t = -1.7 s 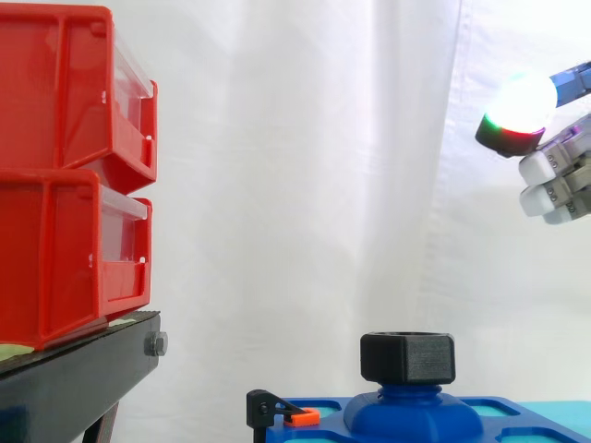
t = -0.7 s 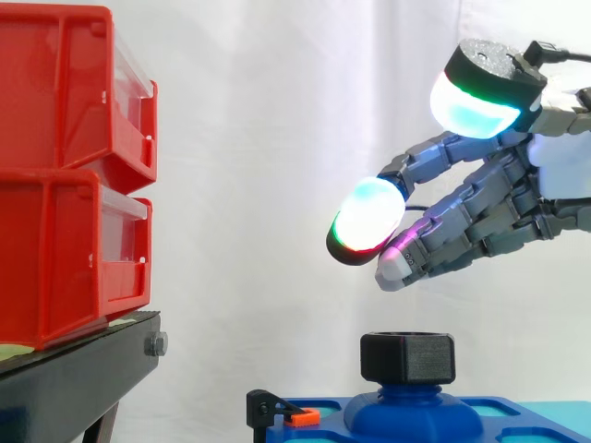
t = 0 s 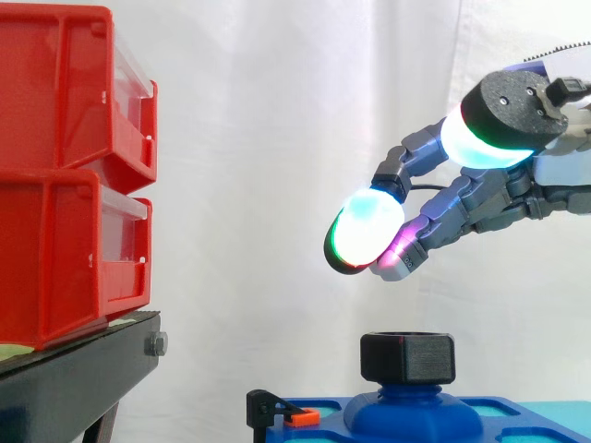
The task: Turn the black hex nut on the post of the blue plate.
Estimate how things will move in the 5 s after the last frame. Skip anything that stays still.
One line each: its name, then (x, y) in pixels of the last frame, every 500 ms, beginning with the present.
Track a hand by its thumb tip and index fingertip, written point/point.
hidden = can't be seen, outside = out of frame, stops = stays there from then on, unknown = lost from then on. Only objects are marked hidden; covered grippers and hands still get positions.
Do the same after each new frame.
five-fingered robot hand: (452, 143)/(351, 255) (446, 180)/(350, 283) (440, 218)/(349, 312) (425, 245)/(341, 331) (403, 265)/(327, 344) (398, 276)/(325, 350) (399, 278)/(327, 349) (400, 275)/(330, 345) (400, 271)/(331, 341) (403, 264)/(326, 339) (405, 258)/(321, 338)

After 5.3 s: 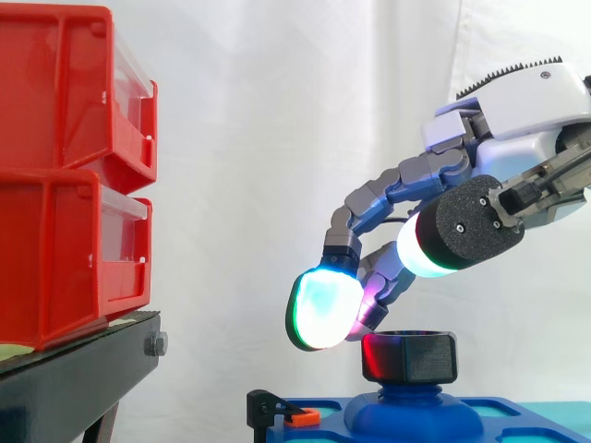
five-fingered robot hand: (406, 254)/(319, 337) (413, 269)/(326, 347) (418, 280)/(338, 349) (425, 280)/(353, 344) (404, 232)/(331, 302) (393, 232)/(311, 311) (399, 248)/(313, 327) (407, 263)/(318, 340) (409, 272)/(321, 345) (407, 263)/(319, 337) (401, 251)/(309, 329)

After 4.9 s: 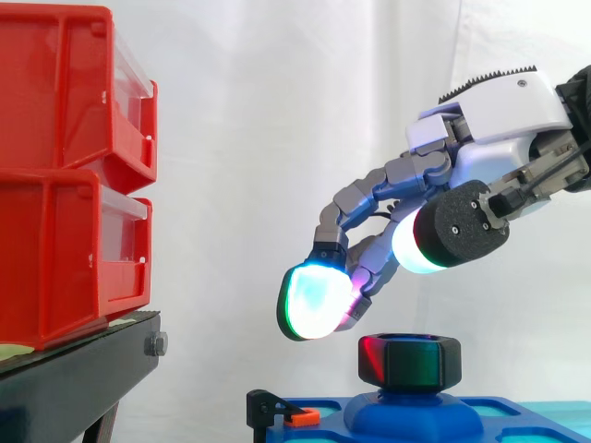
five-fingered robot hand: (401, 250)/(309, 328) (401, 256)/(308, 335) (408, 268)/(312, 348) (425, 287)/(325, 362) (433, 290)/(334, 365) (416, 242)/(320, 326) (396, 210)/(302, 300) (391, 216)/(293, 316) (397, 229)/(296, 338) (414, 255)/(313, 360) (421, 270)/(328, 365)

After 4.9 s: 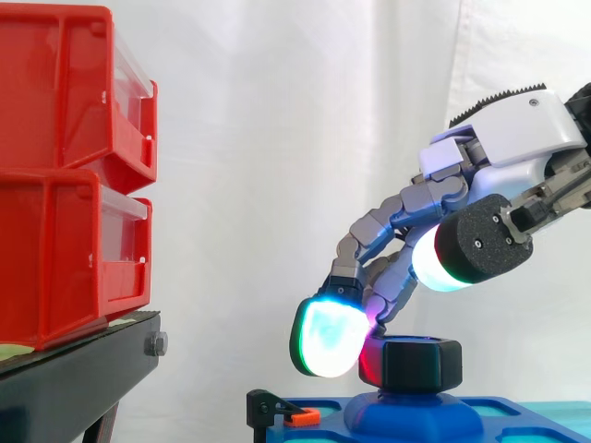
five-fingered robot hand: (420, 268)/(326, 365) (422, 280)/(334, 363) (412, 259)/(323, 345) (401, 238)/(311, 327) (400, 238)/(308, 329) (412, 265)/(319, 356) (416, 271)/(322, 362) (423, 281)/(333, 364) (419, 256)/(332, 341) (403, 201)/(315, 299) (397, 214)/(305, 316)

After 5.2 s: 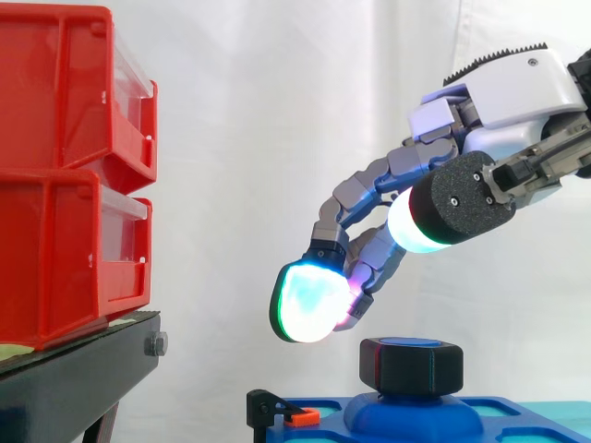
five-fingered robot hand: (397, 229)/(303, 331) (404, 234)/(308, 337) (418, 245)/(320, 345) (430, 250)/(330, 349) (445, 255)/(340, 348) (449, 238)/(345, 332) (429, 184)/(325, 286) (416, 182)/(310, 291) (426, 193)/(313, 309) (428, 212)/(316, 327) (415, 230)/(311, 339)

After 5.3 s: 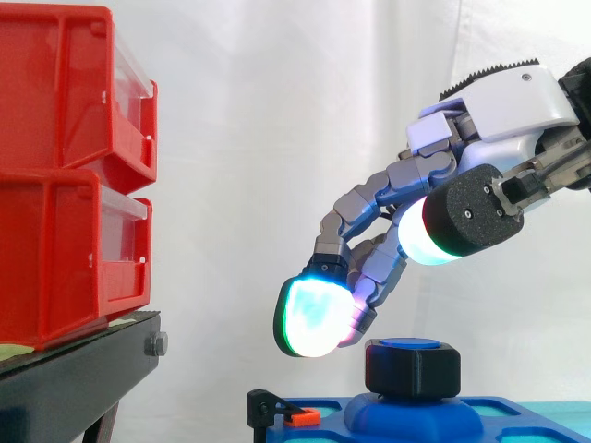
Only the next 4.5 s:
five-fingered robot hand: (407, 241)/(308, 346) (418, 261)/(314, 363) (425, 272)/(320, 371) (432, 280)/(328, 371) (431, 273)/(328, 360) (415, 243)/(315, 334) (405, 225)/(306, 320) (416, 253)/(311, 353) (423, 263)/(316, 360) (421, 269)/(320, 358)

